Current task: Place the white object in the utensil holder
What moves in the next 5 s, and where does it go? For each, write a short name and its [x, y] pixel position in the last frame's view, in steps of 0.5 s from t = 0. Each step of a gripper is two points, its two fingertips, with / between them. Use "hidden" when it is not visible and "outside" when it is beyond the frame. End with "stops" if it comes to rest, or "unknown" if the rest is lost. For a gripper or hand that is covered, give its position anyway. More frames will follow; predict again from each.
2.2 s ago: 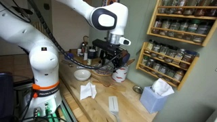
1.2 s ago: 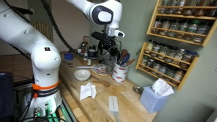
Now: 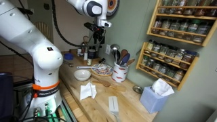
white pasta server: [93, 67] [93, 67] [93, 67] [93, 67] [93, 67] [93, 67] [93, 67] [93, 67] [95, 64] [95, 56] [97, 50]
gripper: [101, 48]/[96, 44] [92, 51]/[88, 47] [89, 57]/[87, 52] [90, 65]/[89, 60] [92, 68]/[91, 63] [95, 69]/[94, 65] [96, 69]/[95, 67] [96, 69]/[96, 68] [99, 66]/[98, 65] [99, 56]/[99, 55] [101, 47]/[100, 46]

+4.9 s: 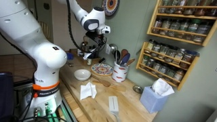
white pasta server: [95, 50] [105, 47] [115, 43] [119, 41] [121, 39] [125, 41] [127, 45] [127, 48] [126, 51] [126, 54] [126, 59]
gripper: [101, 48]/[99, 47] [107, 42]/[106, 41] [119, 43]/[118, 42] [123, 39]/[122, 39] [124, 39]/[123, 38] [128, 41]/[127, 40] [130, 43]/[129, 43] [129, 47]/[128, 47] [128, 52]/[128, 51] [128, 54]/[127, 53] [128, 54]/[126, 52]

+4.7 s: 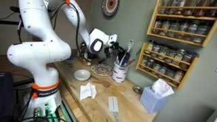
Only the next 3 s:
white pasta server: [125, 55] [126, 62] [126, 64] stops
gripper: [127, 54]/[127, 53] [130, 53]/[127, 51] [132, 49]/[128, 45] [131, 46]/[126, 42] [121, 52]/[115, 48] [120, 55]/[114, 51] [109, 50]/[101, 45]

